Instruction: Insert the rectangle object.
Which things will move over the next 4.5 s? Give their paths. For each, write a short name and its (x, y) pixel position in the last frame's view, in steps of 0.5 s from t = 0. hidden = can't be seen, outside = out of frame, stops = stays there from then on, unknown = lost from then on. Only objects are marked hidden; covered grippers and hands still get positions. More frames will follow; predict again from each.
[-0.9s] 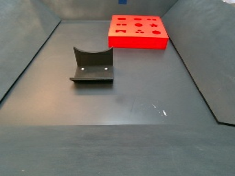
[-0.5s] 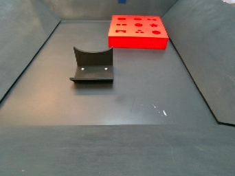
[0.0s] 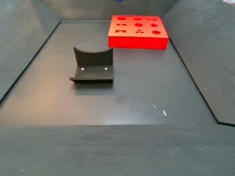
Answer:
blue rectangular peg: (119, 1) (117, 1) (116, 2) (117, 4) (118, 6) (120, 8) (122, 9) (123, 10) (121, 10) (119, 11)

